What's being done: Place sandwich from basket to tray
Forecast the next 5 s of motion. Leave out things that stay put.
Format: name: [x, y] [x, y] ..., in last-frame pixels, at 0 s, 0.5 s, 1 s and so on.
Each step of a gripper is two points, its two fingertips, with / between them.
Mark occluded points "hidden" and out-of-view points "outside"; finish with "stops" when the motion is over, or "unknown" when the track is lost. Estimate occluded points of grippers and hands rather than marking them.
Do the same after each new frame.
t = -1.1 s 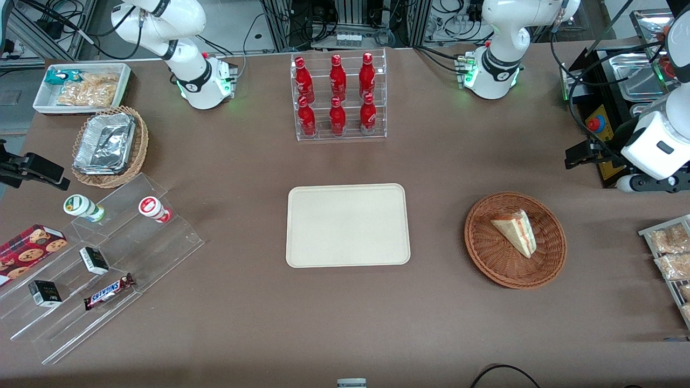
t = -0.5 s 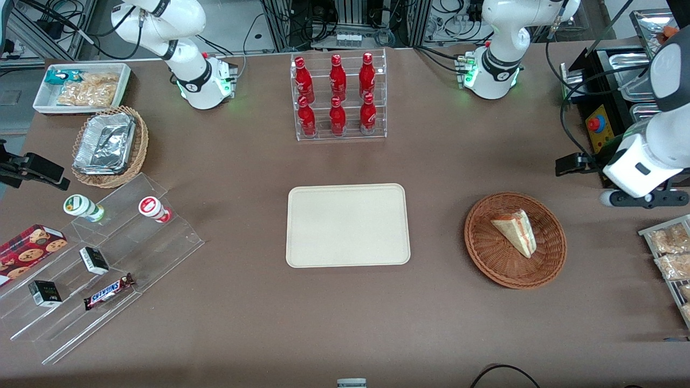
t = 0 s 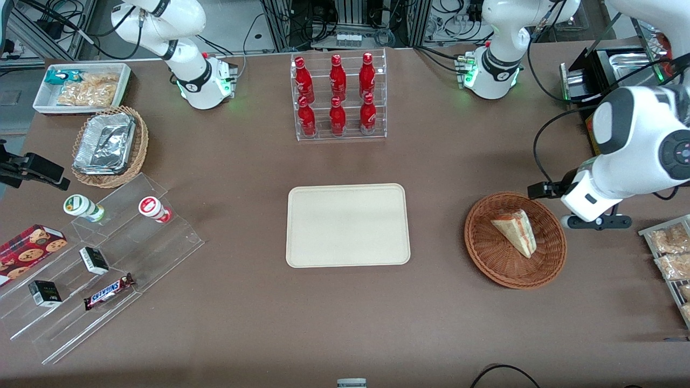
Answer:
wedge sandwich: [516, 232] [516, 232] [516, 232] [516, 232] [518, 232] [511, 232] [455, 227] [395, 224] [364, 224] [358, 223] [358, 223]
gripper: [533, 195]/[568, 195] [517, 214]/[547, 207] [515, 230]/[535, 211] [508, 231]/[526, 213] [513, 231]/[520, 222] [515, 223]/[520, 220] [450, 214]/[455, 213] [393, 212]/[398, 211] [363, 213]/[368, 212] [352, 214]/[366, 211] [362, 216]/[391, 209]

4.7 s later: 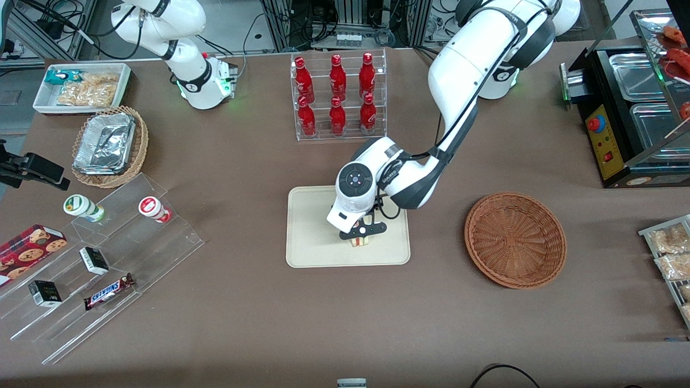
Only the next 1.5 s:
gripper: [347, 216]/[368, 211] [376, 219]/[407, 209] [433, 218]/[466, 207] [483, 193]/[520, 189]

